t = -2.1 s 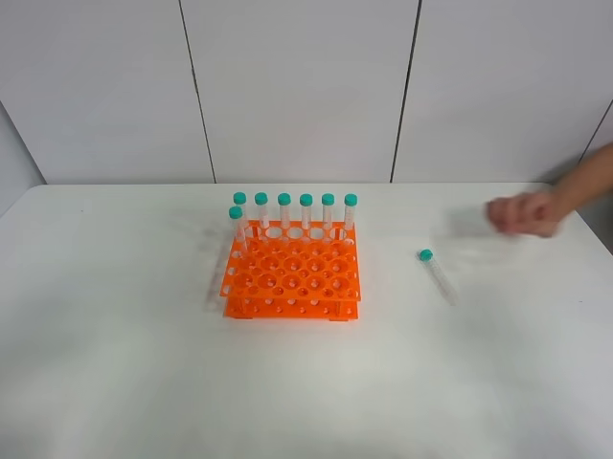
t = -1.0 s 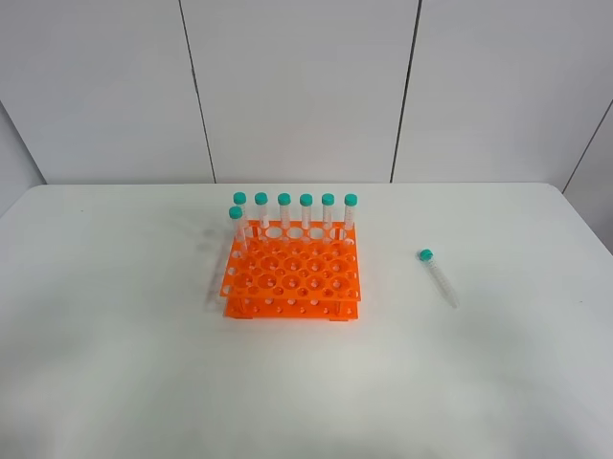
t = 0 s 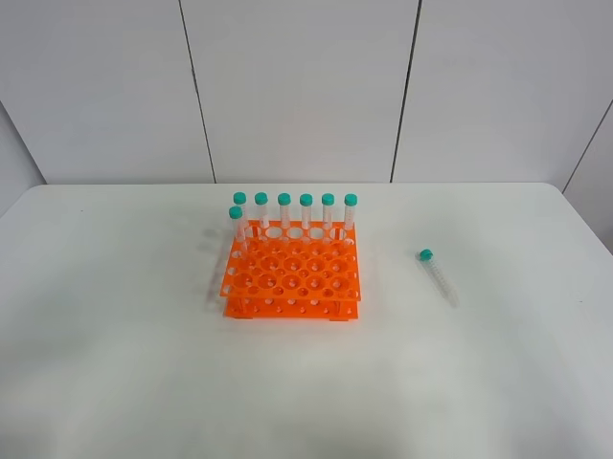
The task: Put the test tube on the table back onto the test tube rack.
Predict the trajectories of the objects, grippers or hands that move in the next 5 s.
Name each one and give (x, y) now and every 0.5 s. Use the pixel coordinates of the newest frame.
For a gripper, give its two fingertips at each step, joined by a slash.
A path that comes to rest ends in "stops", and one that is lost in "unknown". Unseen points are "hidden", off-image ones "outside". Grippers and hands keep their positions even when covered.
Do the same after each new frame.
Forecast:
clear test tube with green cap: (439, 276) (439, 276) (439, 276) (439, 276) (439, 276) (434, 277) (431, 277) (431, 273) (393, 204) (330, 135) (278, 107)
right gripper: outside outside (462, 249)/(483, 247) (453, 274)/(473, 272) (448, 286)/(467, 284) (436, 294)/(453, 291) (432, 297)/(447, 293) (434, 293)/(447, 290) (398, 229)/(411, 221) (339, 167)/(351, 151) (286, 142)/(300, 121)

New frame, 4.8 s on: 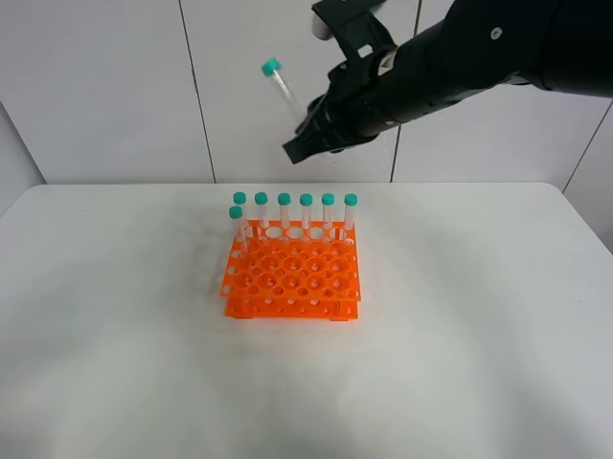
clear test tube with green cap: (288, 97) (262, 123) (236, 150) (246, 167) (267, 181) (276, 186) stops
left gripper: outside outside outside outside outside outside outside (142, 162)/(107, 128) (223, 143)/(182, 111) (274, 148)/(234, 101) (279, 142)/(242, 110)
right gripper: (298, 132)/(311, 109) (267, 158)/(283, 140) (236, 183)/(255, 170) (244, 198)/(263, 187) (265, 210)/(282, 199) (273, 215)/(290, 204) stops

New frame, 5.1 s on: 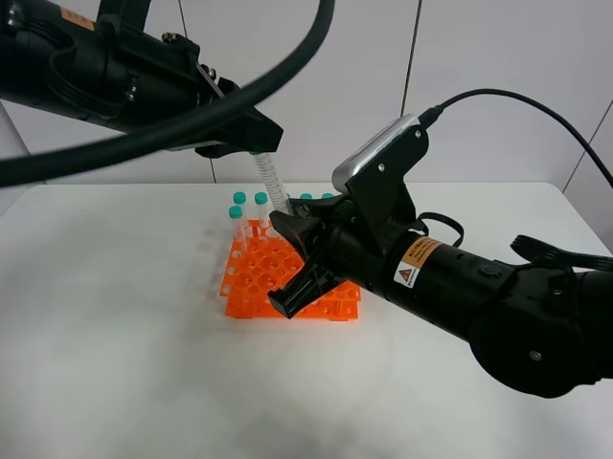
clear test tube with green cap: (274, 186) (278, 180) (286, 176) (291, 174) stops
left gripper: (278, 140)/(241, 113) (286, 131)/(257, 114) (296, 128)/(268, 112) (303, 125)/(276, 110) (308, 123)/(281, 109) stops
right gripper: (272, 215)/(290, 204) (273, 207)/(291, 196) (280, 206)/(298, 195) (283, 204)/(302, 194) (284, 204)/(306, 193) (289, 208)/(317, 190) (293, 211)/(328, 187) (353, 202)/(389, 180) (472, 175)/(482, 163) (567, 227)/(571, 191) (539, 241)/(558, 214)

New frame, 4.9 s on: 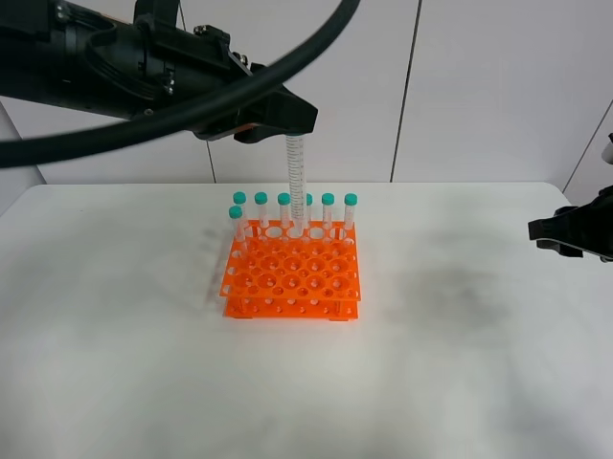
clear test tube with green cap: (296, 172) (296, 172) (296, 174) (296, 178) (297, 183) stops
left gripper: (311, 120)/(284, 110) (311, 121)/(285, 110) (312, 122)/(285, 111) (313, 126)/(286, 115) (314, 131)/(287, 120) stops
right gripper: (538, 243)/(557, 213) (552, 235)/(569, 217) (585, 237)/(598, 220) outside outside outside outside outside outside outside outside

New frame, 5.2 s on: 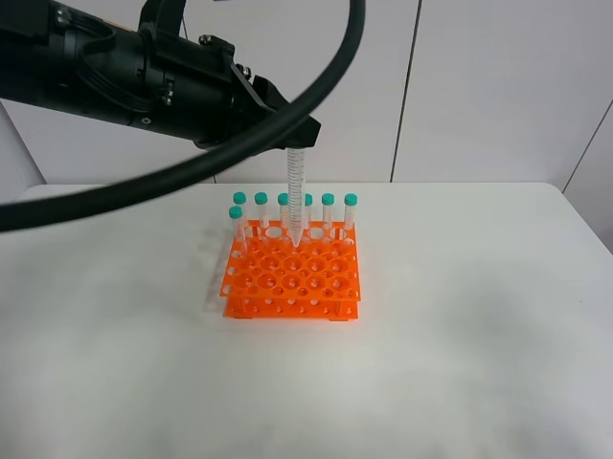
clear test tube with green cap: (296, 186) (284, 166) (264, 156) (261, 172) (258, 188) (256, 203) (258, 211) (261, 220) (263, 227) (263, 238) (262, 246)
left gripper: (314, 135)/(287, 123) (300, 116)/(276, 105) (286, 115)/(259, 101) (285, 134)/(259, 122) (283, 154)/(259, 142) (282, 171)/(259, 160) (284, 179)/(261, 168) (286, 187)/(263, 176) (289, 194)/(266, 183) (286, 207)/(264, 196) (282, 217)/(260, 205)

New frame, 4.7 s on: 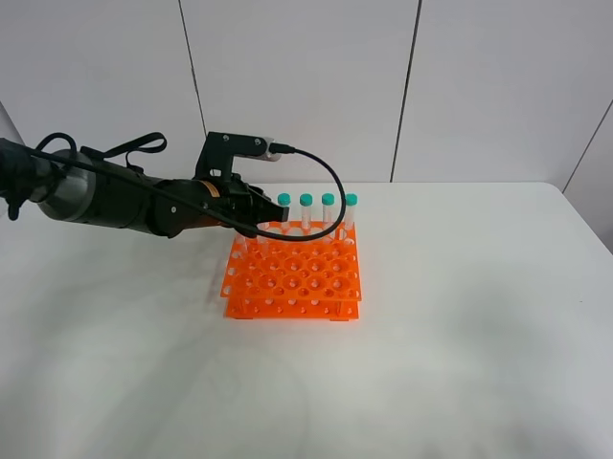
left gripper: (284, 215)/(262, 204) (282, 219)/(260, 207) (282, 220)/(260, 207) (285, 222)/(267, 206) (286, 223)/(270, 206) (286, 223)/(270, 206) (286, 218)/(271, 201) (286, 209)/(273, 194) (242, 176)/(230, 166) (204, 181)/(191, 180) (169, 195)/(156, 204)

